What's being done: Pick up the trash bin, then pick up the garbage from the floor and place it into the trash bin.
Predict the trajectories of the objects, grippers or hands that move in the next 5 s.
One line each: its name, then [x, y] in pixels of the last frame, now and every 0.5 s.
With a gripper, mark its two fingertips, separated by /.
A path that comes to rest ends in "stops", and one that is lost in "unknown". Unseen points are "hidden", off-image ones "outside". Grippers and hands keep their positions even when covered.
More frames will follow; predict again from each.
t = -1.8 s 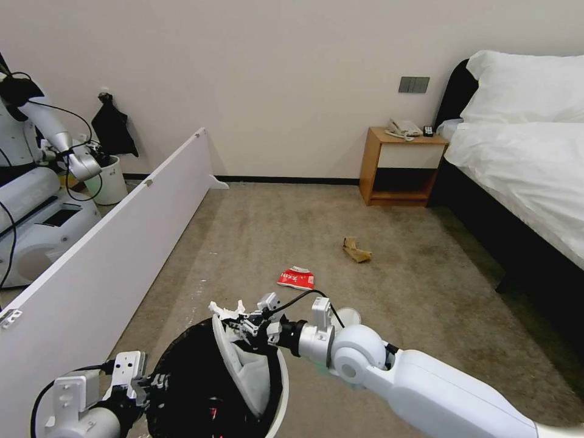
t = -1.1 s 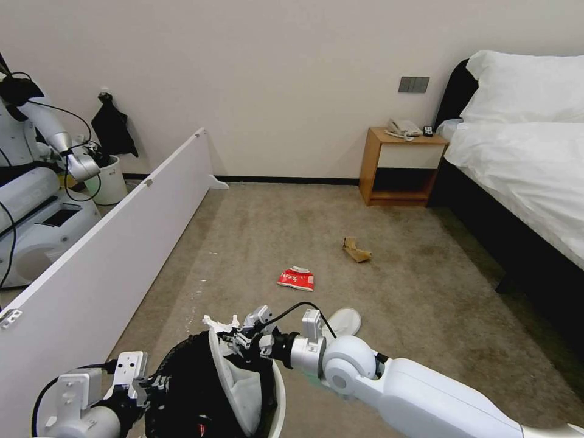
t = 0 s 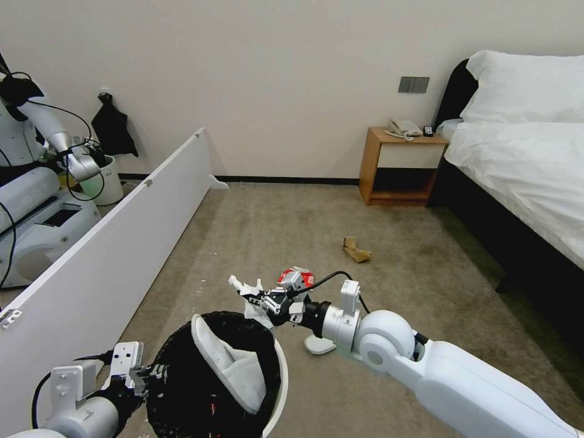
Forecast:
white trash bin with black liner: [217, 378] [217, 378] [219, 378] [219, 377] [219, 378] [219, 378] [219, 378] [218, 378] [214, 378] [208, 378] [200, 379]
white slipper: [230, 365] [229, 365] [229, 365] [212, 374] [212, 377] [213, 382] [212, 383] [211, 382] [208, 382] [201, 380] [193, 380]
crumpled white tissue: [252, 299] [235, 301] [219, 328] [209, 348] [207, 358] [203, 362] [204, 360] [205, 360] [203, 360] [196, 359] [188, 360]
robot's left gripper: [169, 361]/[170, 360] [169, 361]/[171, 361] [171, 360]/[172, 360] [171, 359]/[172, 359] [171, 360]/[172, 360] [171, 359]/[172, 359] [171, 360]/[172, 360] [171, 361]/[172, 361] [168, 361]/[169, 361] [161, 363]/[162, 363] [149, 370]/[150, 370]
robot's right gripper: [242, 294]/[241, 294] [226, 300]/[226, 300] [210, 334]/[210, 334] [205, 350]/[204, 350] [204, 360]/[204, 361] [203, 364]/[197, 373] [208, 341]/[188, 371] [224, 322]/[199, 359] [268, 274]/[242, 304] [396, 254]/[362, 267] [456, 290]/[414, 298]

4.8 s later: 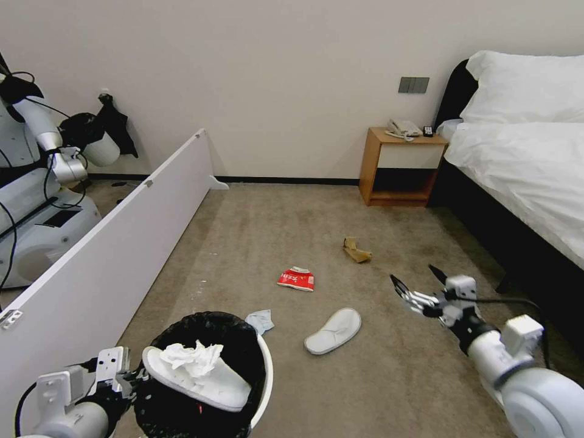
white trash bin with black liner: [203, 379] [194, 380] [185, 382] [179, 383] [179, 382] [180, 381] [181, 381] [181, 381] [182, 381] [177, 380] [168, 380]
white slipper: [197, 380] [187, 382] [177, 384] [172, 385] [172, 383] [173, 382] [173, 381] [174, 381] [174, 381] [169, 381] [160, 381]
crumpled white tissue: [193, 359] [182, 362] [172, 365] [166, 366] [167, 366] [167, 365] [168, 364] [169, 364] [170, 364] [164, 364] [156, 364]
white slipper: [334, 332] [334, 332] [334, 332] [334, 335] [335, 343] [335, 351] [337, 360] [339, 371] [340, 384] [340, 389] [340, 389]
robot's left gripper: [153, 366]/[154, 365] [140, 375]/[141, 375] [128, 378]/[129, 378] [127, 378]/[129, 377] [128, 376]/[130, 375] [129, 375]/[130, 375] [129, 374]/[131, 374] [130, 375]/[132, 375] [131, 375]/[132, 374] [129, 376]/[130, 375] [114, 377]/[115, 377]
robot's right gripper: [436, 273]/[396, 282] [471, 313]/[427, 318] [475, 339]/[429, 337] [467, 340]/[424, 338] [465, 336]/[422, 335] [461, 335]/[419, 335] [461, 334]/[419, 335] [456, 332]/[415, 334] [451, 335]/[410, 337] [438, 337]/[399, 341] [405, 349]/[372, 360]

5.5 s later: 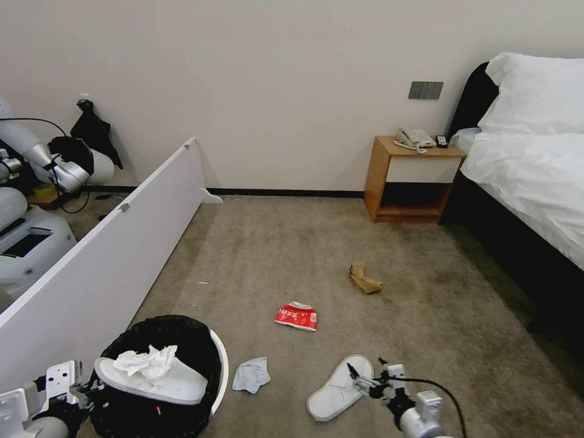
white slipper: [340, 389] [340, 389] [340, 389] [340, 389] [340, 389] [340, 389] [340, 389] [340, 389] [340, 389] [340, 389] [337, 377]
robot's right gripper: [378, 364]/[347, 367] [354, 374]/[323, 372] [364, 379]/[332, 371] [363, 381]/[333, 369] [367, 379]/[338, 365] [364, 376]/[337, 361] [370, 383]/[343, 367] [369, 388]/[341, 371] [361, 385]/[346, 377] [355, 382]/[354, 381] [356, 381]/[356, 381]

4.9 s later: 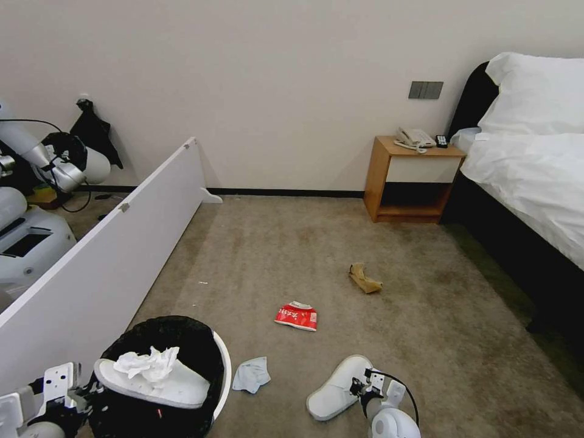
white trash bin with black liner: [160, 381] [167, 383] [174, 386] [181, 389] stops
white slipper: [152, 383] [160, 388] [167, 393] [174, 398] [175, 399] [176, 399] [176, 396] [177, 393] [179, 394] [180, 397] [179, 400]
crumpled white tissue: [148, 364] [155, 368] [163, 373] [171, 377] [172, 378] [174, 379] [174, 377] [175, 374] hidden hidden hidden
white slipper: [340, 389] [323, 330] [305, 271] [287, 213] [209, 250] [147, 286] [157, 317] [168, 346] [171, 367] [175, 378] [182, 384]
robot's left gripper: [105, 378]/[107, 377] [114, 377]/[115, 376] [122, 384]/[124, 384] [129, 388]/[130, 388] [130, 392]/[131, 391] [131, 389]/[133, 389] [132, 385]/[133, 385] stops
robot's right gripper: [354, 382]/[354, 381] [379, 351]/[379, 351] [372, 270]/[372, 270] [313, 212]/[313, 212] [195, 242]/[194, 242] [174, 277]/[174, 277] [181, 307]/[181, 308] [190, 334]/[190, 334] [183, 349]/[183, 349] [180, 361]/[180, 361] [191, 365]/[191, 366]

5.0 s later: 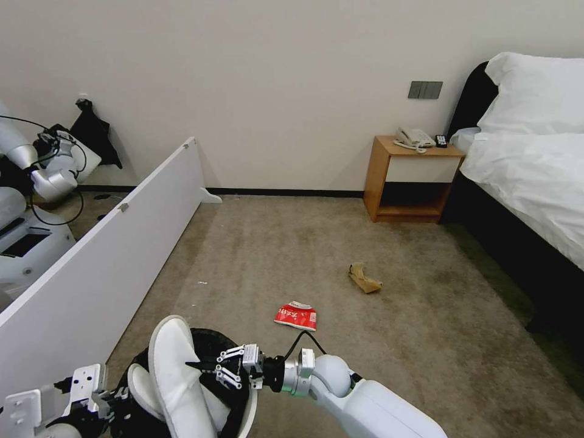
white trash bin with black liner: [184, 390] [181, 392] [181, 392] [182, 392] [185, 389] [186, 384] [180, 384] [168, 381] [146, 375] [140, 376] [147, 378]
white slipper: [179, 400] [177, 404] [179, 407] [181, 409] [184, 405] [184, 397] [179, 396] [165, 390] [143, 381] [137, 383] [144, 385]
white slipper: [182, 384] [183, 389] [181, 394] [179, 397] [183, 390] [188, 379] [183, 378] [171, 373] [149, 365] [142, 365] [150, 368]
robot's left gripper: [134, 383]/[135, 382] [134, 383]/[135, 382] [137, 382]/[138, 382] [138, 380]/[139, 380] [138, 380]/[139, 380] [137, 379]/[138, 379] [134, 381]/[136, 380] [115, 376]/[117, 375] [89, 374]/[91, 373] [79, 374]/[81, 373] [94, 377]/[95, 377]
robot's right gripper: [191, 365]/[191, 366] [194, 372]/[194, 372] [186, 384]/[186, 385] [181, 389]/[181, 389] [187, 361]/[181, 388] [233, 332]/[224, 386] [246, 311]/[235, 366] [326, 262]/[298, 290] [364, 273]/[332, 289] [404, 314]/[369, 323] [415, 325]/[378, 335]

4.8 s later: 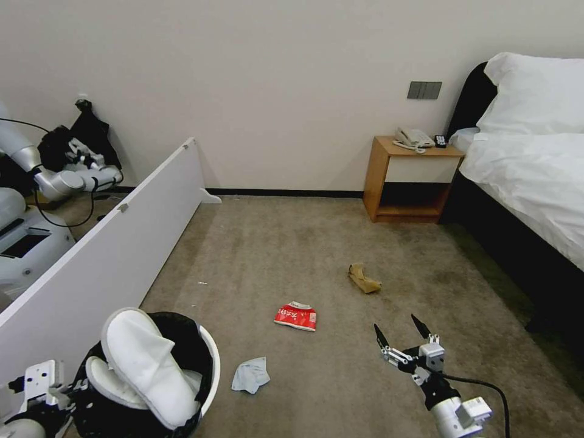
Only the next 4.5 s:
white slipper: [143, 384] [146, 386] [146, 387] [148, 385] [149, 385] [151, 385] stops
white slipper: [149, 367] [152, 370] [152, 370] [154, 370] [156, 370] [157, 370] [160, 370] stops
robot's left gripper: [93, 376]/[95, 376] [95, 376]/[97, 375] [95, 377]/[96, 376] [97, 375]/[99, 375] [99, 375]/[100, 375] [100, 374]/[102, 374] [103, 375]/[104, 374] stops
robot's right gripper: [414, 321]/[377, 330] [416, 327]/[379, 337] stops

